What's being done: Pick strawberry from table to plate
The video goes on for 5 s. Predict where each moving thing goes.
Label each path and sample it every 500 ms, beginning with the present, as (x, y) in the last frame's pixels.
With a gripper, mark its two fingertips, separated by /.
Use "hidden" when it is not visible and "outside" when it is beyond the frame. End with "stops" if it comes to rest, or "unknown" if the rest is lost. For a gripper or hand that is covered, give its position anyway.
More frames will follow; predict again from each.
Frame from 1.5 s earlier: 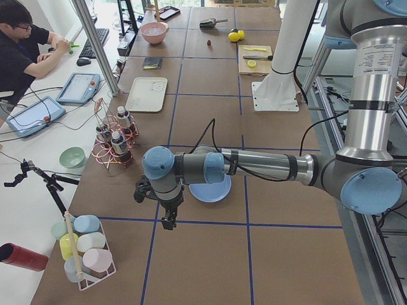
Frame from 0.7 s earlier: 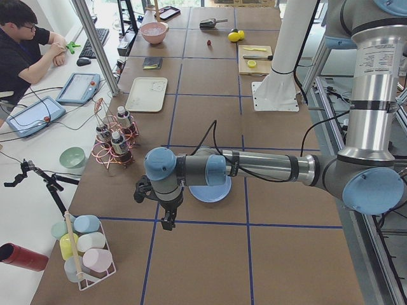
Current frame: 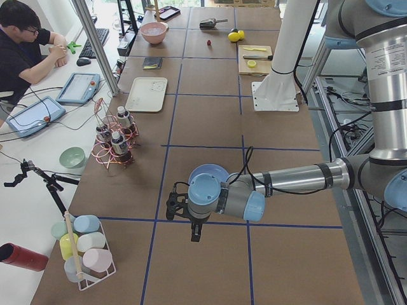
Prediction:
blue plate: (210, 184) (210, 184) (210, 184) (210, 184) (210, 183) (209, 183) (210, 182) (211, 177) (205, 141) (201, 118) (197, 95)
left gripper: (195, 241)/(196, 237) (201, 232)/(202, 228) (208, 223)/(208, 218) (212, 216)/(213, 211) (213, 215)/(213, 210) (214, 214)/(214, 209) (214, 212)/(214, 208) (213, 206)/(213, 203) (205, 170)/(205, 167) (200, 139)/(200, 137) (195, 108)/(195, 106)

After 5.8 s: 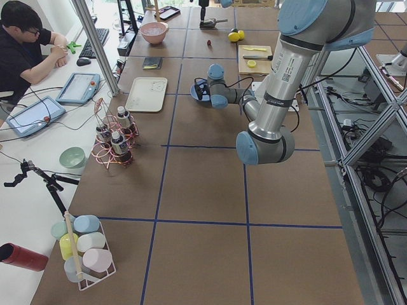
red strawberry: (209, 43) (209, 43) (209, 43) (209, 43) (209, 43) (209, 43) (207, 41) (196, 42) (196, 53) (199, 72) (203, 88)
left gripper: (206, 104)/(206, 102) (207, 106)/(207, 103) (205, 106)/(205, 102) (203, 105)/(204, 102) (203, 106)/(204, 103) (203, 106)/(204, 103) (203, 106)/(203, 103) (192, 110)/(193, 108) (183, 116)/(185, 114) (173, 132)/(175, 129) (166, 145)/(169, 142)
right gripper: (202, 22)/(203, 20) (205, 28)/(206, 26) (208, 35)/(209, 34) (209, 43)/(210, 40) (209, 43)/(210, 41) (209, 44)/(209, 42) (207, 43)/(208, 41) (196, 44)/(197, 41) (196, 54)/(196, 52) (199, 74)/(200, 71) (203, 90)/(204, 87)

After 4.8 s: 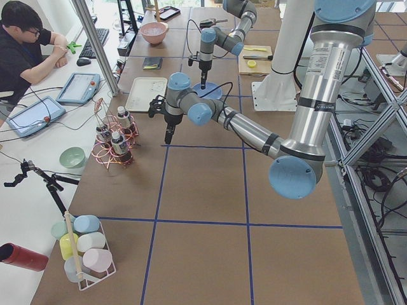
left gripper: (167, 144)/(169, 141) (165, 146)/(168, 143) (164, 148)/(167, 145) (164, 148)/(167, 145) (163, 152)/(166, 148) (161, 168)/(164, 164) (159, 192)/(163, 189) (157, 217)/(161, 213) (162, 224)/(165, 220) (168, 228)/(171, 224) (173, 231)/(175, 227)
right gripper: (202, 88)/(203, 86) (204, 92)/(204, 89) (204, 93)/(204, 90) (203, 92)/(203, 89) (201, 86)/(201, 83) (198, 66)/(199, 63) (197, 40)/(198, 38) (195, 15)/(196, 13) outside outside outside

